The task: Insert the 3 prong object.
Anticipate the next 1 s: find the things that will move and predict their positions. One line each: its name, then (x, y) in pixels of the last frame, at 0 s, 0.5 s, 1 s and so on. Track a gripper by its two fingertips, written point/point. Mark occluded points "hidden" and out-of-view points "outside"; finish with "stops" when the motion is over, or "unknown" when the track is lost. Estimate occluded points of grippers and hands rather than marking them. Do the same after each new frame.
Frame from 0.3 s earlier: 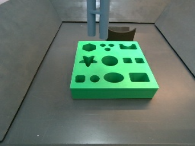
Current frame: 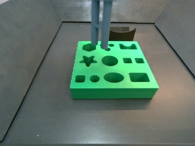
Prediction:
blue three-prong peg: (102, 16) (109, 24) (108, 21)
robot gripper: outside (98, 15)/(121, 16) (99, 11)/(120, 15)

